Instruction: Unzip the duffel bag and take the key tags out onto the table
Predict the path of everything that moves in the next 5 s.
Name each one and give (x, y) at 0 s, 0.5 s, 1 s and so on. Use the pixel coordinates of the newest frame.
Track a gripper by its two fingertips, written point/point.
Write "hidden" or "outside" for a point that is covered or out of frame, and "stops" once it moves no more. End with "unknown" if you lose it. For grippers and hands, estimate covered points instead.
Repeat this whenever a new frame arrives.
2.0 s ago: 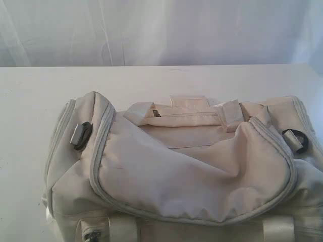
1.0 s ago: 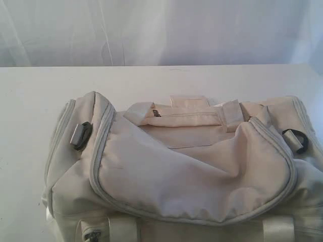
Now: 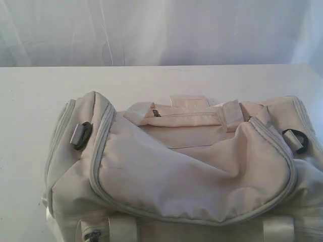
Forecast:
robot's left gripper: outside (28, 122)/(29, 122) (180, 88)/(182, 88) (217, 110)/(230, 106) (231, 120)/(253, 117) (231, 119)/(251, 115) (227, 92)/(228, 91) (221, 109)/(236, 104) (229, 118)/(249, 113) (235, 93)/(237, 93) (238, 66)/(240, 66)
robot's right gripper: outside outside outside outside outside outside outside outside (322, 153)/(322, 153) (322, 149)/(322, 149) (273, 76)/(273, 76)

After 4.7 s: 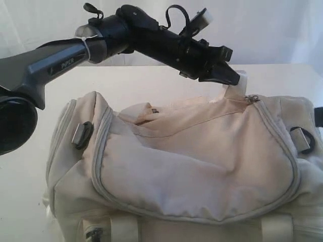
robot's left gripper: (240, 80)/(242, 79) (236, 65)/(237, 64) (236, 65)/(237, 65) (236, 65)/(237, 65) (235, 63)/(237, 63) (231, 62)/(233, 61) (228, 64)/(229, 63) (225, 64)/(227, 64) (226, 66)/(227, 65) (225, 69)/(227, 69) (209, 66)/(224, 63)
robot's right gripper: (321, 124)/(321, 124) (264, 79)/(270, 79) (245, 87)/(270, 86) (250, 88)/(255, 88) (254, 83)/(259, 83) (263, 85)/(268, 85) (277, 101)/(283, 100) (296, 127)/(302, 127) (308, 171)/(314, 171) (304, 203)/(310, 202) (297, 235)/(317, 229)

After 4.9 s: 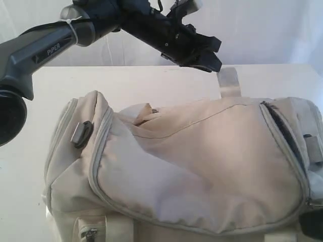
robot's left gripper: (215, 68)/(225, 66) (200, 65)/(219, 65) (192, 112)/(202, 114) outside outside (301, 214)/outside (316, 211)/outside outside outside outside outside
robot's right gripper: (300, 222)/(313, 219) outside outside (321, 137)/outside (321, 131)/outside outside outside outside (292, 139)/outside (274, 178)/(311, 179) (288, 173)/(290, 173)

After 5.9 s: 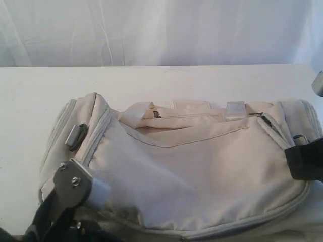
robot's left gripper: outside (127, 205)/(129, 207) (109, 166)/(112, 167) (104, 190)/(106, 191) (49, 194)/(50, 196) (29, 185)/(30, 187) (34, 154)/(37, 156) (47, 150)/(49, 152) (46, 137)/(48, 139) (80, 105)/(82, 106) (109, 83)/(111, 84)
robot's right gripper: (293, 174)/(295, 174) (294, 174)/(296, 174) (295, 174)/(296, 174) (294, 175)/(296, 175) (287, 172)/(302, 172) (248, 121)/(268, 104) (173, 157)/(186, 125) (95, 218)/(111, 166) (100, 202)/(101, 199) (101, 207)/(102, 204) (102, 208)/(103, 205)

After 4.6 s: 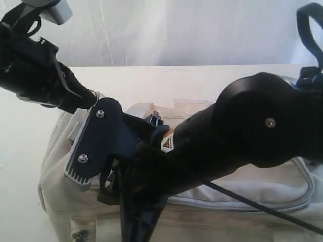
beige duffel bag: (182, 171) (182, 171) (182, 171) (182, 172) (182, 172) (182, 170) (182, 166) (182, 162) (182, 160) (182, 163) (182, 165)
robot's left gripper: (87, 96)/(89, 97) (112, 80)/(115, 81) (105, 84)/(107, 85) (70, 52)/(96, 65) outside outside outside outside outside outside (0, 204)/(1, 207)
robot's right gripper: (101, 206)/(102, 204) (103, 208)/(103, 206) (103, 206)/(104, 203) (105, 216)/(106, 214) (125, 200)/(141, 153) (172, 240)/(182, 194) (186, 125)/(187, 123) (194, 65)/(195, 64) (202, 27)/(223, 10) (220, 101)/(220, 101) (248, 62)/(248, 62)

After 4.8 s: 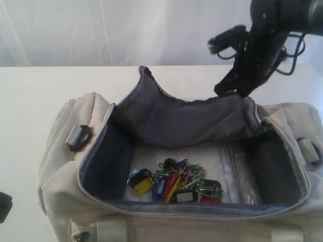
ring of colourful key tags: (176, 187) (176, 187) (176, 187) (176, 187) (176, 187) (176, 187) (179, 189) (186, 195) (182, 191) (166, 165) (164, 129)
robot's left gripper: outside/(1, 208) (0, 205)/(1, 207) (48, 163)/(49, 164) (143, 137)/(145, 138) (167, 167)/(168, 168) (156, 165)/(173, 177) (154, 174)/(172, 186) (175, 189)/(189, 198) (181, 168)/(192, 175) (170, 128)/(180, 136) (163, 81)/(173, 89)
robot's right gripper: (240, 97)/(240, 97) (262, 37)/(262, 37) (239, 164)/(239, 164) outside outside outside outside outside outside outside outside

